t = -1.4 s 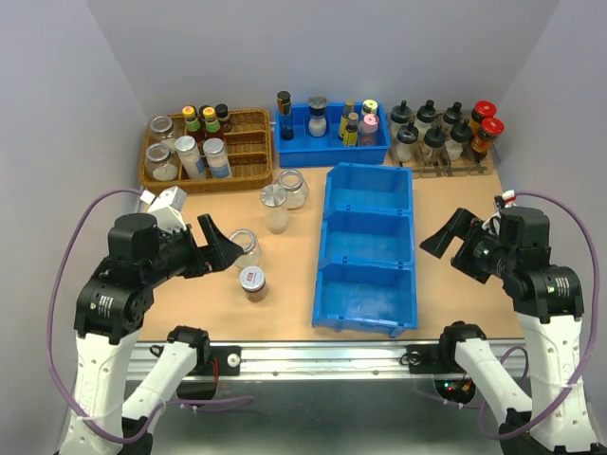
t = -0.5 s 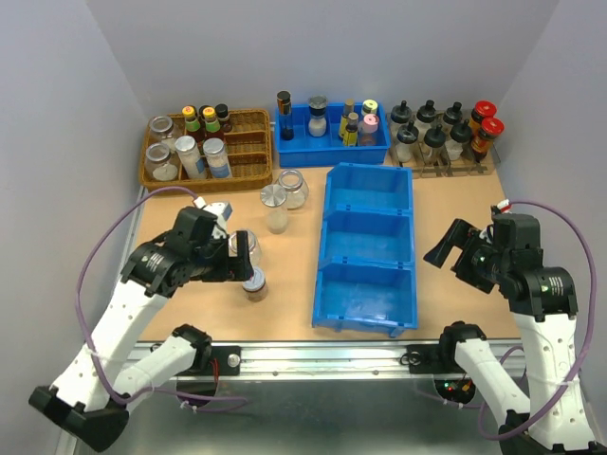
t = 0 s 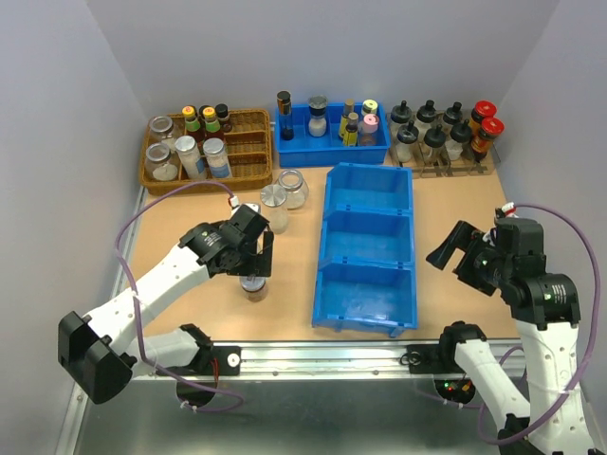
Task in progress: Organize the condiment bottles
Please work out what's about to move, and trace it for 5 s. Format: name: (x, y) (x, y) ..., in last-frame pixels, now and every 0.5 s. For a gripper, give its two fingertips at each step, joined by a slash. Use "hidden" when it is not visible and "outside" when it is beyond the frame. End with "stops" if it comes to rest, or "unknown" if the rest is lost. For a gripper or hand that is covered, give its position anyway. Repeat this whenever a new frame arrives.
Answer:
small dark jar with white lid: (253, 283) (257, 285) (260, 286) (272, 280) (308, 287) (343, 294) (375, 299) stops
robot's left gripper: (230, 269)/(264, 271) (239, 272)/(271, 275) (242, 278)/(266, 280) (260, 271)/(283, 274) (322, 276)/(344, 288) (361, 272)/(381, 288) (371, 291)/(389, 308) (370, 289)/(388, 307) (367, 288)/(388, 308) (341, 258)/(375, 276) (229, 248)/(264, 247)
robot's right gripper: (427, 257)/(458, 274) (426, 262)/(457, 279) (426, 264)/(457, 281) (427, 264)/(458, 281) (428, 264)/(460, 281) (433, 263)/(465, 282) (436, 264)/(468, 284) (438, 264)/(470, 285) (447, 260)/(478, 284) stops

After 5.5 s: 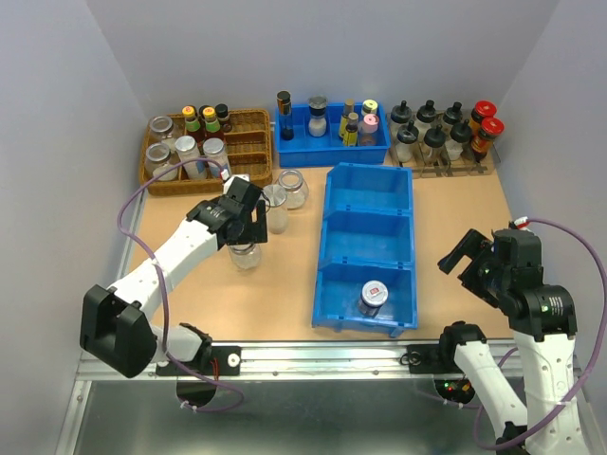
round glass jar with silver lid: (245, 248) (245, 248) (245, 248) (279, 241) (314, 233) (354, 235) (373, 242) stops
robot's left gripper: (224, 239)/(257, 237) (228, 239)/(260, 240) (232, 242)/(256, 243) (233, 253)/(260, 254) (296, 221)/(324, 227) (346, 220)/(369, 232) (365, 233)/(388, 244) (366, 233)/(390, 243) (362, 224)/(391, 235) (272, 194)/(309, 196) (245, 195)/(278, 198)

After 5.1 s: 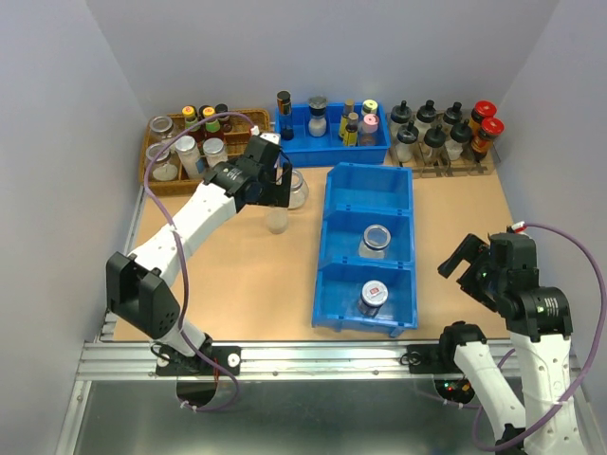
tall glass shaker with metal lid: (275, 209) (275, 209) (275, 209) (272, 214) (317, 169) (355, 185) (380, 191) (387, 192) stops
robot's left gripper: (249, 196)/(281, 200) (256, 198)/(286, 205) (259, 199)/(287, 205) (261, 204)/(285, 208) (295, 159)/(323, 164) (345, 183)/(368, 191) (373, 183)/(395, 195) (375, 190)/(396, 201) (377, 183)/(403, 197) (364, 174)/(392, 188) (304, 164)/(337, 170)

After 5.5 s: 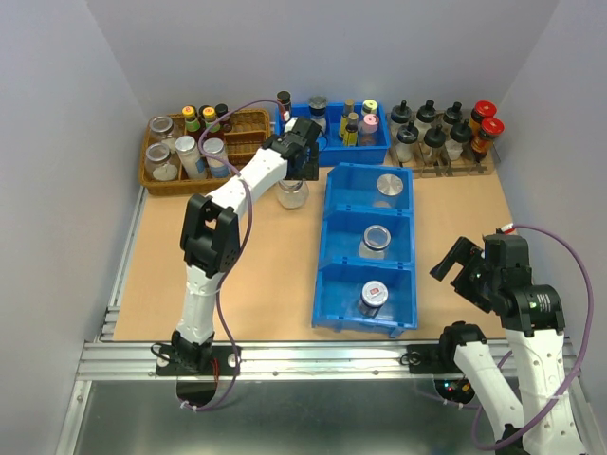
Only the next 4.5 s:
round glass jar with silver lid: (292, 189) (292, 189) (295, 189) (336, 183) (346, 190) stops
robot's left gripper: (277, 178)/(306, 178) (280, 185)/(304, 186) (284, 184)/(306, 185) (340, 162)/(364, 170) (336, 185)/(356, 196) (340, 186)/(359, 199) (338, 184)/(360, 198) (330, 178)/(357, 192) (281, 184)/(311, 197) (263, 203)/(292, 216)

